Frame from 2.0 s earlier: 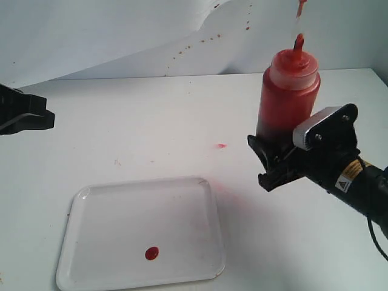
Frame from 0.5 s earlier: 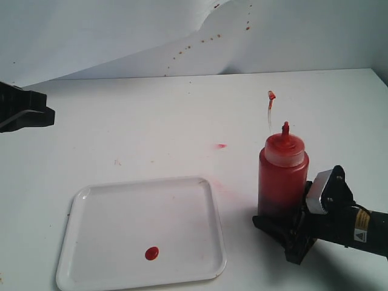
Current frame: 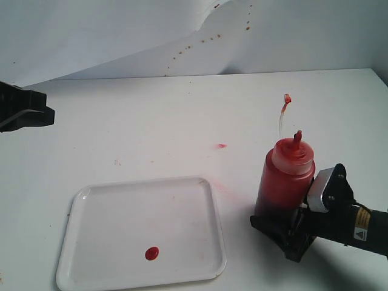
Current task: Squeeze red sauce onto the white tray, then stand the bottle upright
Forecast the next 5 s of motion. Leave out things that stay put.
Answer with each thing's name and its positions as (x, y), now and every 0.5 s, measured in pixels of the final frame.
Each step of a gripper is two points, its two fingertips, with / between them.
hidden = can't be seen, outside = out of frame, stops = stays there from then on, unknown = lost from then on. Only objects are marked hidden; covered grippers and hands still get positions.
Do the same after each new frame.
robot's left gripper: (52, 117)/(52, 117) (52, 116)/(52, 116) (52, 116)/(52, 116) (52, 115)/(52, 115) (53, 114)/(53, 114) (53, 114)/(53, 114) (50, 114)/(50, 114) (9, 143)/(9, 143) (10, 138)/(10, 138) (9, 141)/(9, 141) (1, 150)/(1, 150)
robot's right gripper: (252, 221)/(272, 188) (256, 223)/(274, 188) (269, 237)/(286, 200) (307, 234)/(333, 201) (318, 215)/(352, 189) (307, 187)/(342, 162) (364, 150)/(364, 150) (357, 117)/(357, 117) outside outside (385, 162)/(385, 162)

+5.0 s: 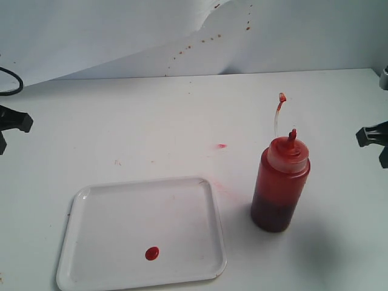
robot's left gripper: (1, 150)/(1, 150) outside outside outside outside outside outside outside outside stops
robot's right gripper: (385, 162)/(385, 162) outside outside outside outside outside outside outside outside outside outside

